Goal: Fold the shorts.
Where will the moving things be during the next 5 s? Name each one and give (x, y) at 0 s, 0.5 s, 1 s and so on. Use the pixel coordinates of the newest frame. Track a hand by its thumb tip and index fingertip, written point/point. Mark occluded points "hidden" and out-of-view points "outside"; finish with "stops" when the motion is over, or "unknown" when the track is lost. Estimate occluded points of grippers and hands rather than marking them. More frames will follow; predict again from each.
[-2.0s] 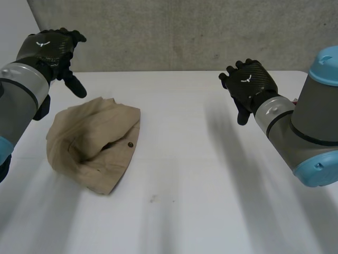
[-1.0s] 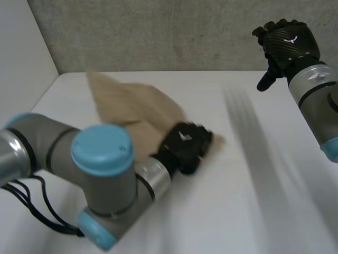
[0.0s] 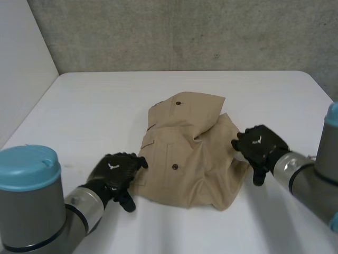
khaki shorts: (189, 153) (189, 153) (144, 138) (139, 142) (174, 167) (177, 175) (177, 175) (177, 173) (177, 165) (179, 161) (182, 159)
left robot hand: (131, 208)/(145, 166) (140, 197)/(149, 171) (96, 119)/(100, 101) (132, 109)/(137, 96) (205, 165)/(218, 141) (162, 179)/(176, 137) (130, 203)/(141, 165) (105, 221)/(114, 187) (106, 221)/(116, 182) (117, 221)/(128, 183) (132, 221)/(143, 186)
right robot hand: (258, 183)/(234, 143) (253, 192)/(233, 153) (252, 189)/(233, 149) (264, 174)/(249, 131) (275, 169)/(258, 126) (262, 194)/(234, 156) (255, 199)/(230, 166) (249, 198)/(229, 171) (246, 173)/(238, 158) (245, 166)/(239, 154) (244, 163)/(238, 151)

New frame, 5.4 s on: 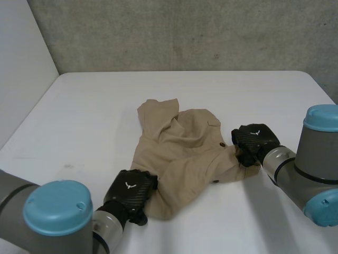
khaki shorts: (184, 158) (184, 135) (183, 80) (183, 151) (176, 120) (173, 120) (177, 152) (178, 160) (179, 166) (178, 167) (178, 164)
left robot hand: (144, 221)/(155, 188) (138, 192)/(143, 175) outside (105, 89)/(109, 79) (109, 105)/(113, 94) (110, 153)/(116, 140) (110, 198)/(119, 184) (117, 167)/(124, 156) (118, 141)/(122, 133) (114, 148)/(124, 125) (117, 206)/(130, 172)
right robot hand: (243, 161)/(238, 149) (243, 158)/(239, 146) outside (244, 102)/(237, 91) (234, 112)/(227, 100) (238, 143)/(229, 130) (256, 183)/(242, 169) (264, 190)/(248, 173) (270, 195)/(252, 177) (269, 192)/(252, 173) (265, 176)/(251, 160)

